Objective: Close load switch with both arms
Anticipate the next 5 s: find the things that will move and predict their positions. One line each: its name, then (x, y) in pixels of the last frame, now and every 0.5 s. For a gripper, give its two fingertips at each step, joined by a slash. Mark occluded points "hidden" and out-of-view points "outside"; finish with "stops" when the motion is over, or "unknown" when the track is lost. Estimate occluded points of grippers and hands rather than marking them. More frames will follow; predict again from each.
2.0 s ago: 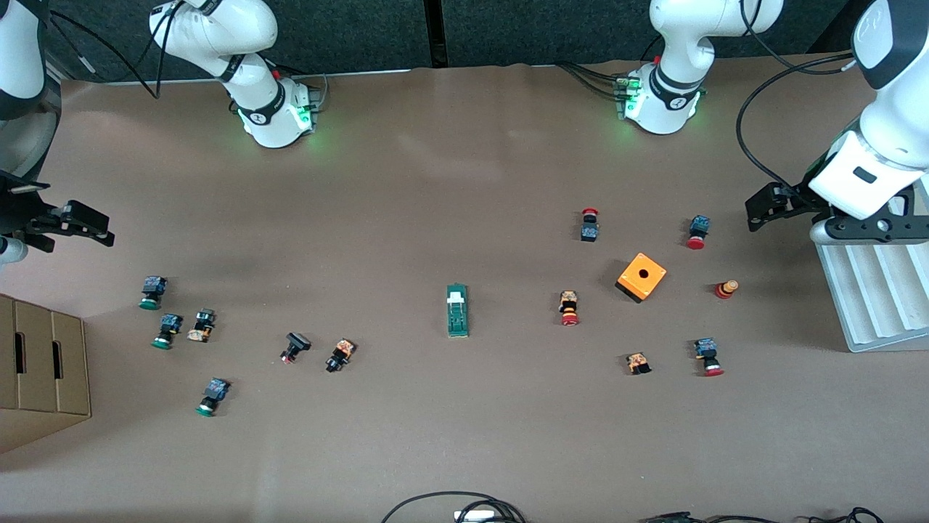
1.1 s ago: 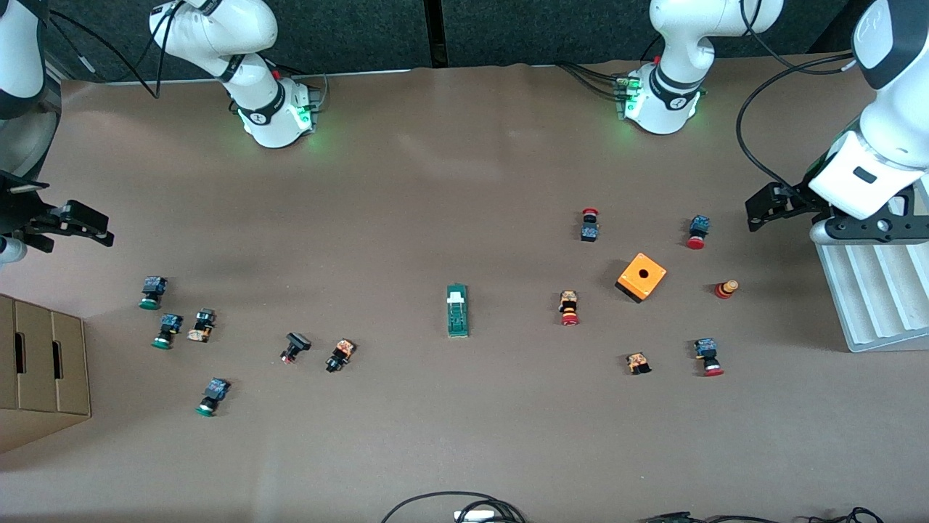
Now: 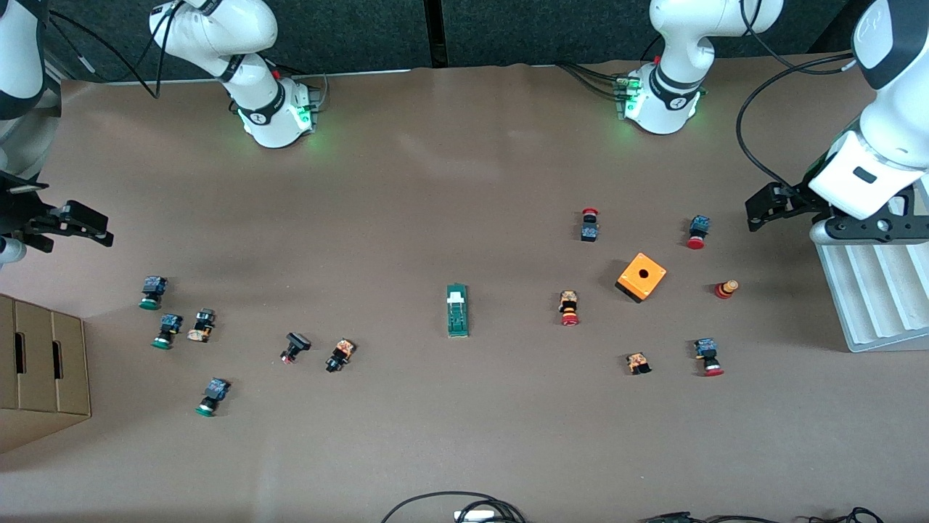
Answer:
robot's left gripper: (753, 227)/(812, 226) (752, 227)/(810, 226) (727, 227)/(785, 225) (643, 218)/(699, 212) (581, 228)/(635, 218) (513, 235)/(563, 223) (463, 248)/(509, 238) (444, 259)/(487, 251) (439, 274)/(479, 270) (438, 280)/(477, 279) (438, 292)/(475, 291)

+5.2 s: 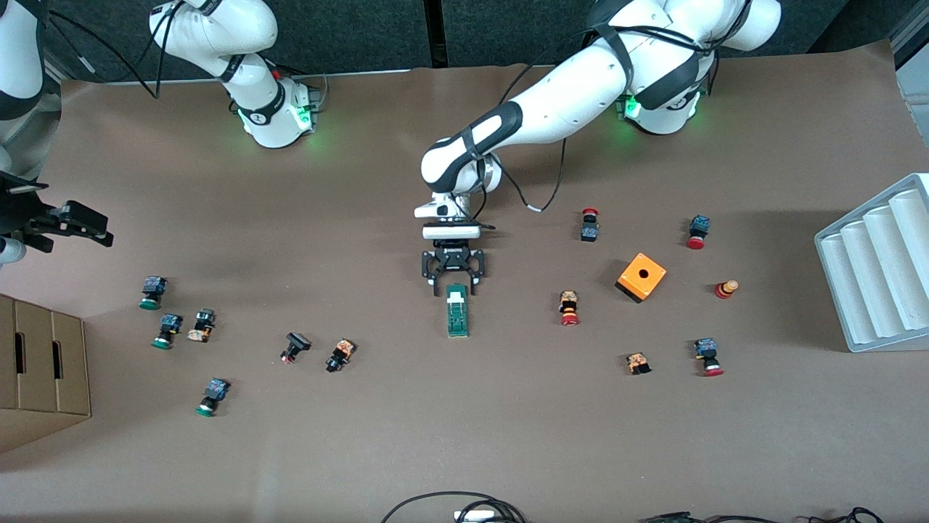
robot's right gripper: (53, 249)/(109, 243) (54, 249)/(109, 243) (53, 250)/(108, 245) (95, 265)/(147, 257) (175, 273)/(222, 270) (279, 282)/(321, 291) (364, 298)/(399, 319) (431, 305)/(454, 336) (445, 303)/(461, 336) (443, 295)/(453, 321) (449, 286)/(458, 308)

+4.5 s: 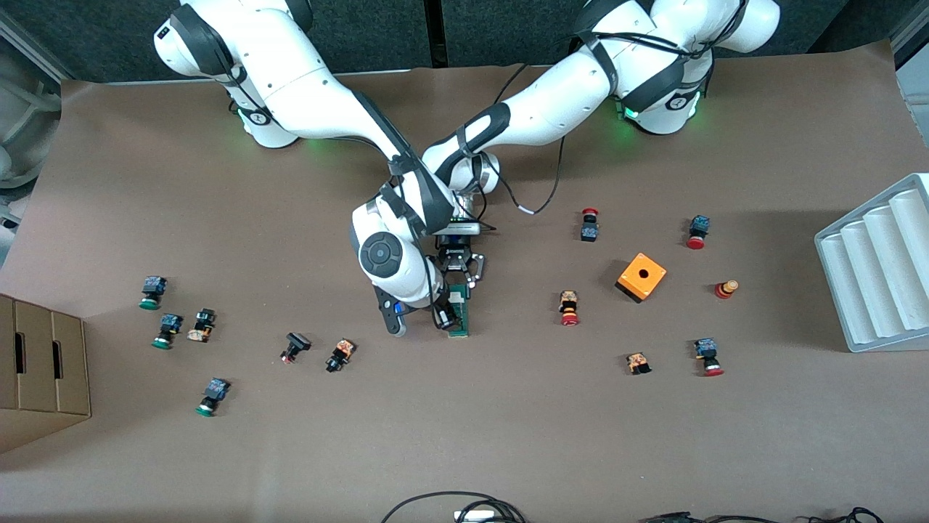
robot's right gripper: (444, 294)/(454, 320) (449, 285)/(458, 307) (448, 284)/(457, 306) (452, 286)/(461, 307) (454, 291)/(460, 307) (449, 295)/(455, 311) (448, 299)/(454, 315) (450, 293)/(456, 309) stops

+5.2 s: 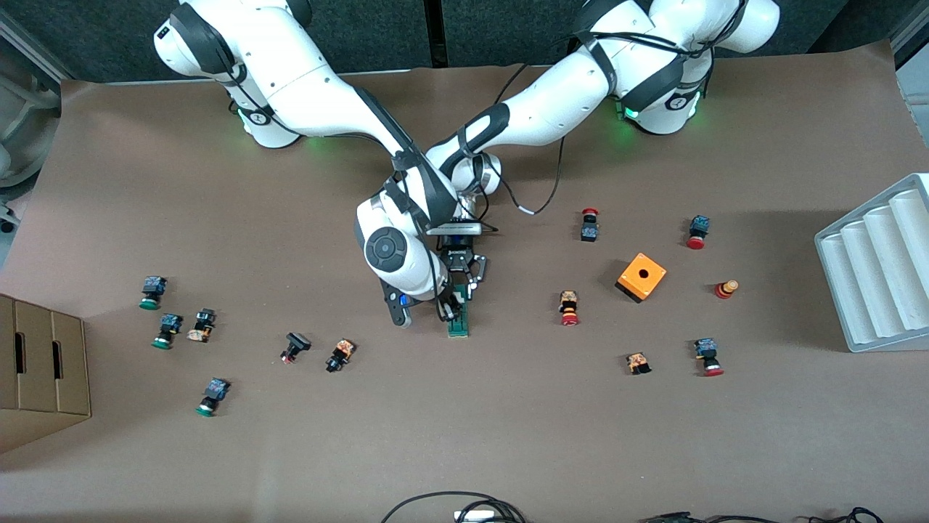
robot's right gripper: (452, 292)/(457, 307) (454, 288)/(461, 304) (453, 287)/(459, 303) (453, 293)/(459, 306) (453, 295)/(458, 306) (452, 295)/(457, 306) (452, 296)/(457, 306) (452, 301)/(455, 308) (451, 310)/(454, 317) (451, 316)/(454, 323) (451, 321)/(454, 331)

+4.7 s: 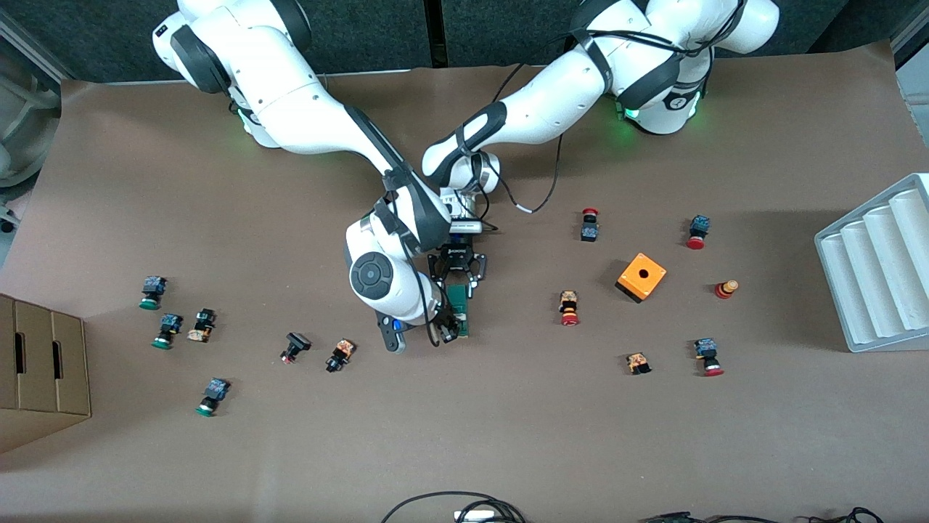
robot's right gripper: (452, 317)/(455, 325) (451, 323)/(455, 333) (451, 325)/(455, 337) (451, 328)/(456, 342) (448, 331)/(453, 345) (447, 332)/(452, 346) (447, 333)/(451, 348) (409, 325)/(425, 361) (302, 299)/(333, 330) (161, 257)/(203, 269) (99, 247)/(149, 247)

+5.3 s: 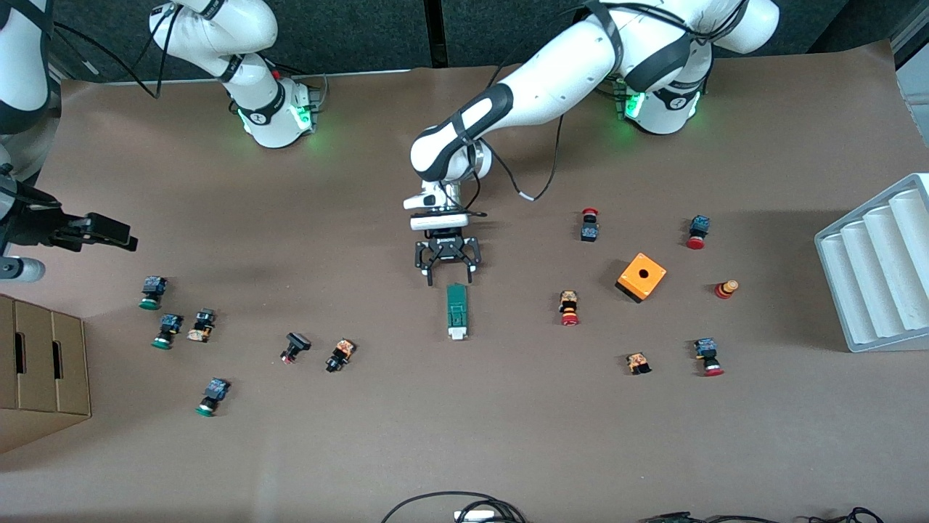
robot's left gripper: (432, 288)/(469, 285) (437, 284)/(474, 280) (439, 270)/(477, 270) (451, 258)/(492, 265) (491, 236)/(537, 246) (561, 237)/(616, 248) (634, 239)/(693, 253) (734, 229)/(793, 237) (765, 225)/(824, 226) stops
robot's right gripper: (82, 248)/(133, 248) (72, 248)/(124, 248) (71, 255)/(124, 254) (72, 261)/(125, 260) stops

